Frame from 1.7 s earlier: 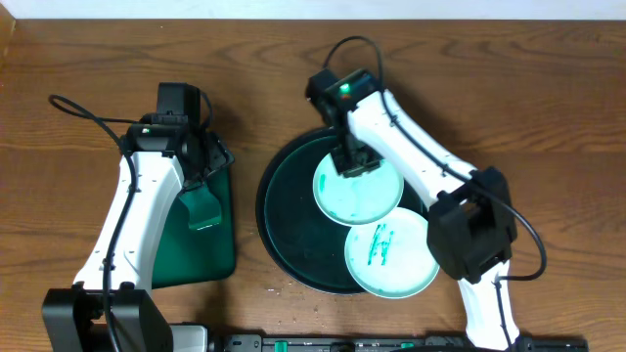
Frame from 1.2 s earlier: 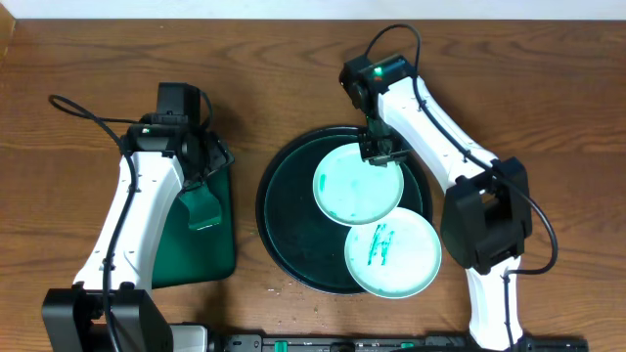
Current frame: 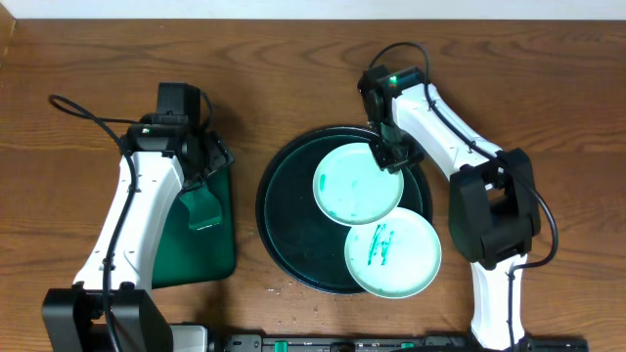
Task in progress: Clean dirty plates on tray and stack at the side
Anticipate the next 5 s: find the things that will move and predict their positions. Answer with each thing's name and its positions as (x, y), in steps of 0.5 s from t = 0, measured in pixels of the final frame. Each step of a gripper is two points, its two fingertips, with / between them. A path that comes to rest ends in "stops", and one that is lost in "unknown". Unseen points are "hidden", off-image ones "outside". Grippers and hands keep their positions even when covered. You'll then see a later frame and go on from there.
robot's right gripper: (397, 171)/(407, 167) (401, 169)/(401, 169) (401, 169)/(401, 169) (393, 163)/(393, 163) (390, 159)/(390, 159) (389, 142)/(389, 142) (372, 151)/(391, 142) (354, 161)/(368, 154) (330, 188)/(341, 181) (324, 193)/(332, 187) (322, 192)/(328, 188)

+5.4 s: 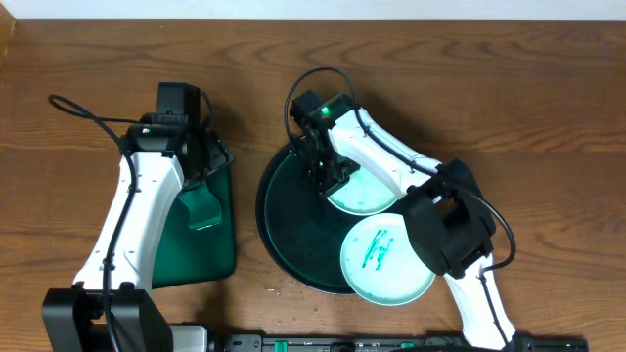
pale green plate with faint smears: (362, 173) (362, 173) (362, 173) (362, 173) (362, 173) (362, 173) (362, 173) (361, 173) (360, 172) (361, 165) (369, 158)
robot's right gripper: (325, 194)/(326, 193) (325, 194)/(325, 194) (325, 187)/(325, 187) (334, 174)/(347, 168) (391, 156)/(400, 154) (406, 156)/(416, 155) (399, 157)/(408, 156) (401, 166)/(402, 166) (401, 165)/(401, 165) (402, 151)/(402, 151) (404, 141)/(404, 141)

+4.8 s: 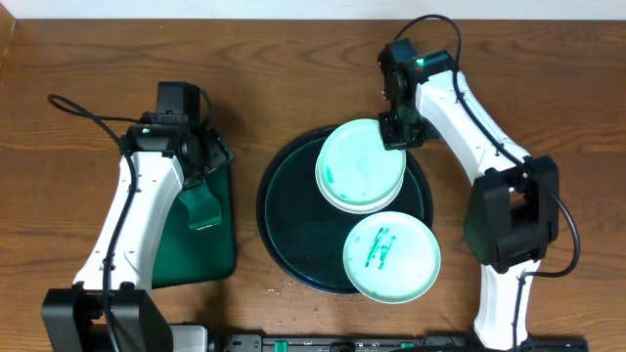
pale green plate with faint smears: (362, 162) (382, 150) (402, 138) (455, 136) (514, 137) (521, 143) (508, 150) stops
robot's left gripper: (183, 175)/(218, 155) (183, 175)/(218, 155) (183, 175)/(218, 155) (183, 175)/(218, 155) (183, 175)/(218, 155) (183, 175)/(218, 155) (183, 175)/(218, 155) (167, 186)/(204, 168) (151, 194)/(188, 174) (157, 188)/(181, 174) (167, 197)/(182, 190)
robot's right gripper: (402, 146)/(402, 146) (418, 131)/(418, 131) (442, 125)/(442, 125) (502, 121)/(502, 121) (574, 134)/(574, 134) (555, 157)/(555, 157) (540, 155)/(557, 162) (429, 120)/(453, 119) (392, 155)/(409, 153) (392, 170)/(392, 170) (390, 169)/(390, 169)

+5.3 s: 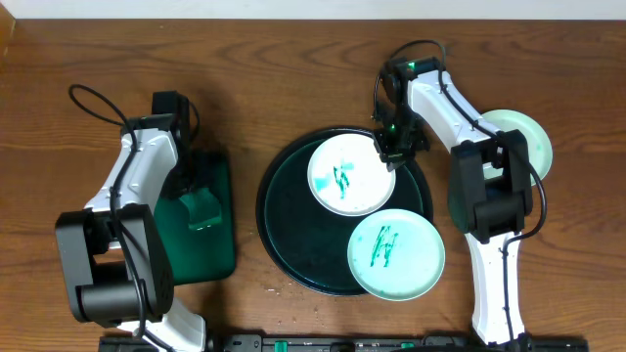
pale green plate with streaks: (396, 254) (396, 254) (396, 254) (401, 250) (406, 244) (407, 243) (408, 244) (409, 241) (406, 241) stops
white plate: (351, 175) (351, 175) (351, 175) (336, 187) (318, 201) (314, 202) (317, 202) (316, 203) (313, 201) stops
green sponge: (201, 206) (196, 200) (190, 194) (227, 185) (275, 180) (301, 206) (321, 207) (314, 204) (296, 206) (301, 205) (319, 199)
robot's left gripper: (181, 191)/(199, 184) (191, 197)/(199, 194) (183, 187)/(185, 186) (208, 171)/(210, 171) (277, 172)/(279, 171) (302, 194)/(304, 194) (330, 195)/(332, 195) (307, 196)/(309, 196) (277, 199)/(279, 198) (297, 196)/(299, 195) (325, 189)/(327, 188)
robot's right gripper: (390, 169)/(390, 169) (390, 169)/(390, 169) (390, 170)/(390, 170) (383, 171)/(383, 171) (351, 183)/(351, 183) (350, 185)/(350, 185) (353, 185)/(353, 185) (353, 184)/(353, 184) stops

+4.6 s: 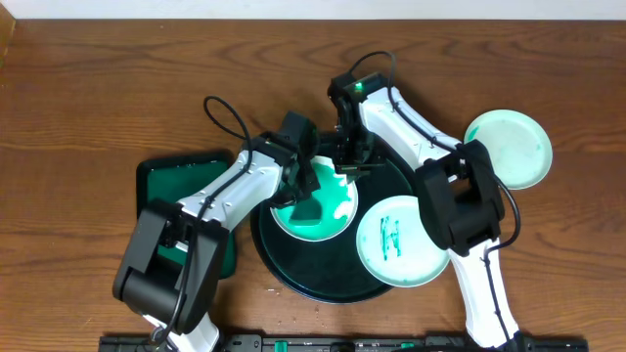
white plate: (313, 198) (314, 195) (313, 190) (312, 185) (314, 181) (323, 165) (331, 161) (338, 153) (350, 133) (357, 122) (358, 124)
green sponge: (304, 204) (325, 197) (272, 200) (216, 208) (181, 217) stops
robot's left gripper: (304, 195)/(305, 194) (320, 188)/(321, 187) (257, 180)/(258, 179) (194, 193)/(196, 192) (165, 206)/(167, 205) stops
robot's right gripper: (352, 180)/(352, 180) (354, 179)/(354, 179) (351, 171)/(351, 171) (351, 170)/(351, 170) (349, 161)/(349, 161) (359, 142)/(359, 142) (364, 133)/(364, 133) (364, 126)/(364, 126) (371, 99)/(371, 99) (359, 90)/(359, 90) (354, 90)/(354, 90)

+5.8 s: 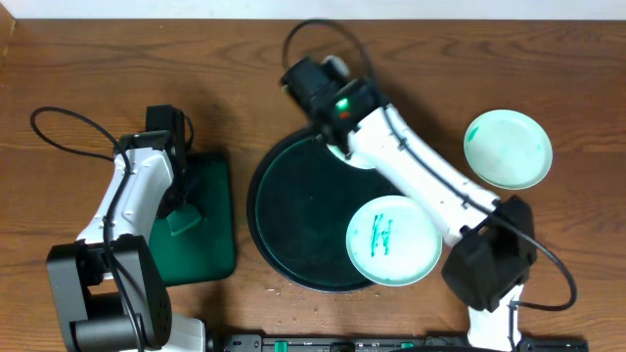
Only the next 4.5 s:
white plate: (360, 127) (427, 122) (481, 118) (516, 116) (514, 130) (511, 143) (510, 149) stops
robot's right gripper: (378, 101)/(378, 101) (454, 100)/(454, 100) (535, 116)/(535, 116) (562, 121)/(562, 121) (553, 138)/(553, 138) (538, 135)/(585, 149) (468, 102)/(516, 110) (415, 168)/(464, 175) (430, 232)/(460, 238) (425, 247)/(431, 247)

